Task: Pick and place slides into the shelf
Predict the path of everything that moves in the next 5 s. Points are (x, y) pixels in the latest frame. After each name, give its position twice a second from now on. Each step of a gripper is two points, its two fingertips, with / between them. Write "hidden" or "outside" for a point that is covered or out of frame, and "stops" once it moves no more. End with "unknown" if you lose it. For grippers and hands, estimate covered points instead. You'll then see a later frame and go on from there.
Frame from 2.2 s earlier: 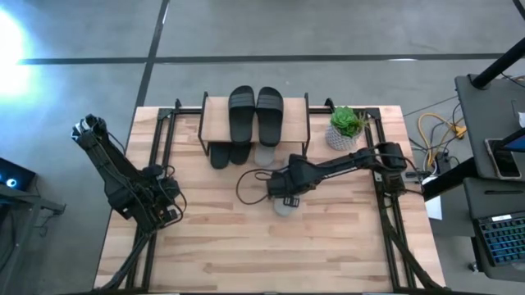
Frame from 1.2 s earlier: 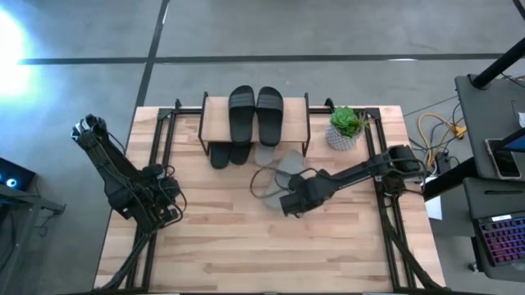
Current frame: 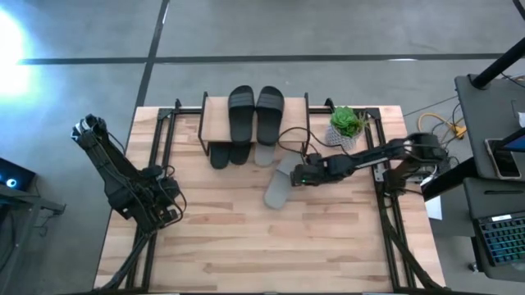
robot's right gripper: (306, 178)/(306, 178) (302, 166)/(302, 166) (308, 188)/(308, 188) (264, 194)/(264, 194) (284, 116)/(285, 116) (288, 106)/(288, 106) (290, 100)/(290, 100) (281, 98)/(281, 98) (277, 98)/(277, 98) (291, 96)/(291, 96) (285, 123)/(285, 123)

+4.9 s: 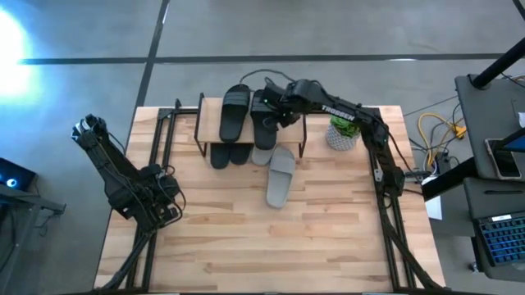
light gray slide: (281, 177) (281, 177) (281, 177) (281, 177) (281, 177) (281, 177) (281, 177) (281, 176) (282, 171) (285, 161) (287, 154)
robot's right gripper: (285, 121)/(285, 121) (282, 132)/(282, 132) (277, 128)/(277, 128) (274, 122)/(274, 122) (289, 144)/(289, 144) (276, 206)/(277, 206) (275, 218)/(275, 218) (276, 213)/(276, 213) (276, 206)/(276, 206) (280, 191)/(280, 191) (285, 178)/(285, 178)

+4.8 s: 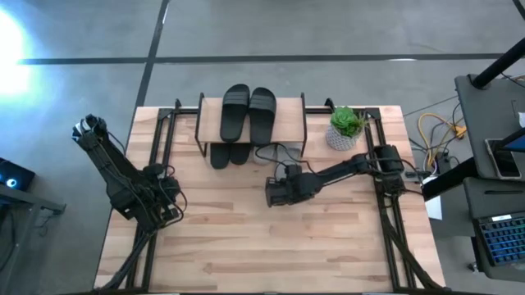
light gray slide: (286, 156) (288, 151) (290, 145) (291, 140) stops
robot's left gripper: (179, 189)/(180, 192) (179, 189)/(180, 192) (179, 189)/(180, 192) (179, 189)/(180, 192) (179, 189)/(180, 192) (180, 188)/(181, 191) (180, 188)/(181, 191) (179, 188)/(181, 192) (181, 191)/(182, 194) (194, 189)/(194, 193) (178, 178)/(178, 180)
robot's right gripper: (284, 182)/(284, 182) (288, 173)/(288, 173) (289, 166)/(289, 166) (287, 171)/(287, 171) (283, 175)/(283, 175) (289, 176)/(289, 176) (291, 169)/(291, 169) (286, 168)/(286, 168) (290, 196)/(290, 196) (269, 199)/(269, 199) (243, 177)/(243, 177)

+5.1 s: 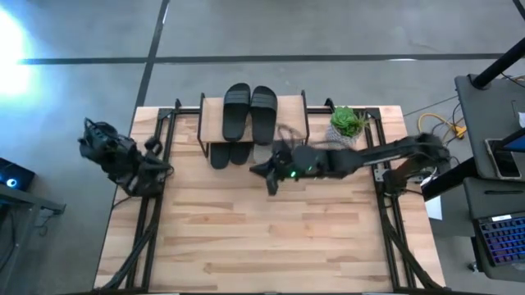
robot's left gripper: (173, 171)/(173, 172) (181, 174)/(181, 174) (176, 140)/(176, 140) (154, 202)/(154, 202) (117, 191)/(117, 191) (151, 156)/(151, 156) (123, 190)/(123, 190) (57, 196)/(57, 196) (56, 199)/(56, 199) (172, 196)/(172, 196) (203, 188)/(203, 188)
robot's right gripper: (249, 170)/(249, 170) (292, 143)/(292, 143) (306, 135)/(306, 135) (305, 133)/(305, 133) (304, 135)/(304, 135) (303, 140)/(303, 140) (307, 144)/(307, 144) (307, 138)/(307, 138) stops

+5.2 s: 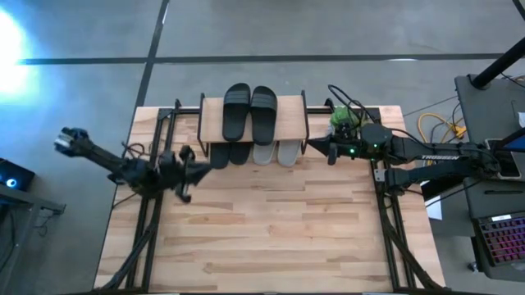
robot's left gripper: (211, 165)/(211, 165) (193, 141)/(193, 141) (181, 156)/(181, 156) (199, 166)/(199, 166) (207, 174)/(207, 174) (204, 170)/(204, 170) stops
robot's right gripper: (306, 141)/(306, 141) (306, 146)/(306, 146) (307, 144)/(307, 144) (309, 136)/(309, 136) (308, 138)/(308, 138) (328, 153)/(328, 153) (331, 171)/(331, 171) (331, 176)/(331, 176) (337, 174)/(337, 174) (335, 167)/(335, 167) (332, 170)/(332, 170)

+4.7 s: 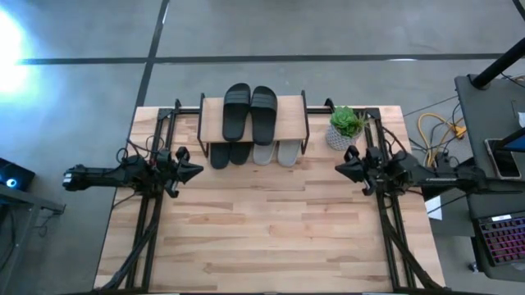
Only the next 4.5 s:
robot's right gripper: (335, 168)/(335, 168) (332, 171)/(332, 171) (333, 175)/(333, 175) (330, 177)/(330, 177) (326, 179)/(326, 179) (329, 177)/(329, 177) (334, 172)/(334, 172) stops

